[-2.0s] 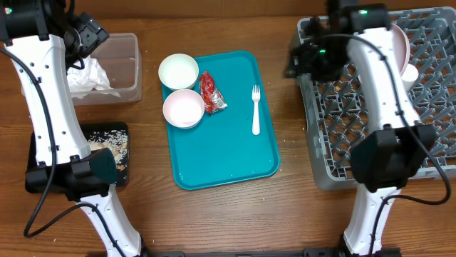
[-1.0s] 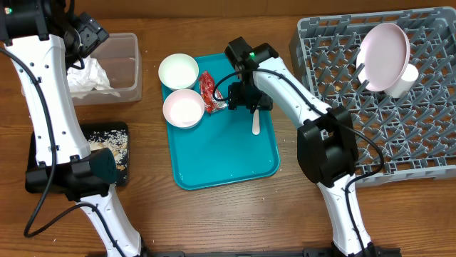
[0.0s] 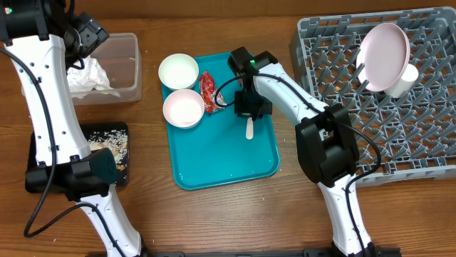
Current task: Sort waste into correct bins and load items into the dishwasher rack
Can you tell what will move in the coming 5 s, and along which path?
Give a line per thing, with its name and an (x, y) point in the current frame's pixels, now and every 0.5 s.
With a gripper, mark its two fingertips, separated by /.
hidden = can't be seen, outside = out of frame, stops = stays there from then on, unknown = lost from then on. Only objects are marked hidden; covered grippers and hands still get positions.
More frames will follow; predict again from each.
white plastic fork: (251, 114) (267, 81) (346, 51) (330, 53) (311, 62) (308, 64) (308, 64) (308, 64) (308, 64) (308, 64) hidden
pink bowl: (183, 109) (183, 109) (183, 109) (183, 109) (183, 109) (183, 109) (183, 109) (183, 112) (183, 117) (198, 115) (289, 97)
robot's right gripper: (250, 118)/(252, 118) (268, 80)/(270, 80) (344, 51)/(345, 51) (327, 53)/(343, 52) (292, 49)/(313, 52) (211, 83)/(243, 78) (193, 111)/(217, 109) (191, 117)/(208, 118) (199, 122)/(204, 123) (214, 123)/(214, 123) (334, 103)/(335, 103)

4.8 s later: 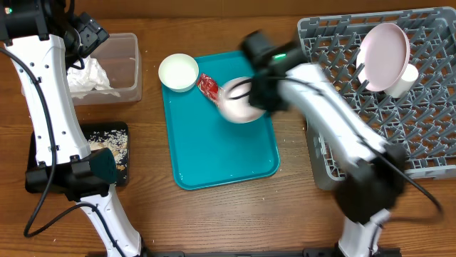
pink bowl: (242, 100) (359, 92) hidden hidden hidden hidden hidden (438, 113) (421, 128) (415, 141) (415, 141)
robot's right gripper: (276, 105)/(277, 105) (391, 103)/(392, 104) outside outside outside outside outside (423, 132)/(441, 142) (402, 104)/(423, 119) (435, 125)/(439, 129) (412, 134)/(414, 137)

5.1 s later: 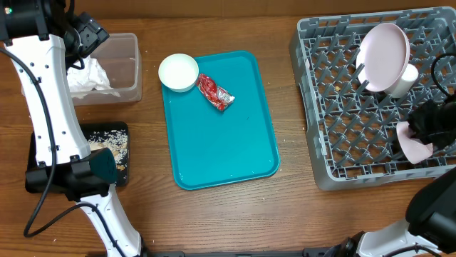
robot's left gripper: (67, 72)/(97, 42) (67, 72)/(97, 42) (67, 72)/(97, 42) (67, 72)/(97, 42) (67, 72)/(97, 42) (67, 72)/(97, 42) (67, 72)/(97, 42) (67, 72)/(97, 42) (67, 72)/(97, 42) (67, 72)/(97, 42) (100, 67)/(129, 38)
robot's right gripper: (408, 134)/(410, 136) (416, 129)/(417, 129) (444, 137)/(445, 138) (433, 140)/(434, 141) (416, 145)/(417, 146) (400, 133)/(405, 141) (327, 92)/(350, 110) (229, 89)/(260, 84) (275, 70)/(308, 75) (286, 67)/(319, 74) (286, 67)/(319, 74)

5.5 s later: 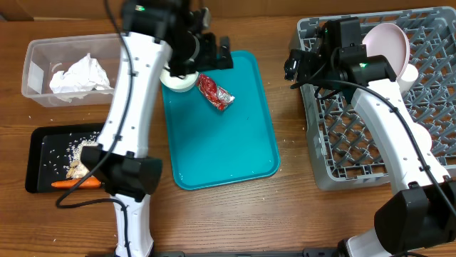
red foil wrapper: (215, 92) (215, 92) (215, 92) (214, 93) (211, 97) (194, 76) (159, 47) (125, 61) (95, 74) (92, 74) (90, 74)
robot's left gripper: (196, 71)/(232, 64) (199, 98)/(227, 77) (196, 109)/(218, 88) (201, 116)/(221, 97) (210, 118)/(211, 117) (210, 87)/(210, 87) (113, 54)/(115, 51) (77, 76)/(97, 44) (89, 83)/(115, 56) (74, 89)/(96, 60) (74, 89)/(96, 60)
robot's right gripper: (286, 67)/(319, 74) (286, 67)/(319, 74) (286, 67)/(319, 74) (286, 67)/(319, 74) (286, 67)/(319, 74) (286, 67)/(319, 74) (286, 67)/(319, 74) (286, 67)/(319, 74) (286, 67)/(319, 74) (281, 68)/(313, 77) (203, 71)/(232, 73)

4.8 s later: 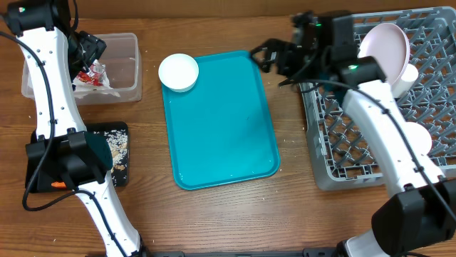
white bowl: (178, 72) (178, 72) (178, 72) (178, 72) (178, 72) (178, 72) (179, 73) (188, 80) (211, 90) stops
robot's right gripper: (248, 57)/(273, 63) (176, 82)/(205, 82) (187, 65)/(215, 71) (187, 83)/(214, 88) (202, 94)/(232, 97) (176, 76)/(204, 79) (181, 80)/(209, 84) (206, 87)/(236, 90) (231, 99)/(263, 100) (179, 86)/(210, 75) (181, 98)/(208, 87)

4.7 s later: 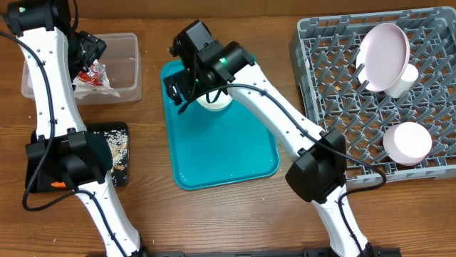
white bowl: (214, 92) (214, 92) (214, 92) (219, 99) (232, 90) (314, 71) (333, 83) (344, 92) (351, 93) (345, 89) (353, 92)
robot's right gripper: (172, 94)/(202, 81) (185, 103)/(208, 94) (196, 107)/(204, 105) (201, 103)/(202, 103) (215, 77)/(216, 77) (315, 60)/(315, 60) (342, 73)/(342, 73) (347, 85)/(347, 85) (359, 85)/(359, 85) (354, 80)/(354, 80) (363, 84)/(363, 85)

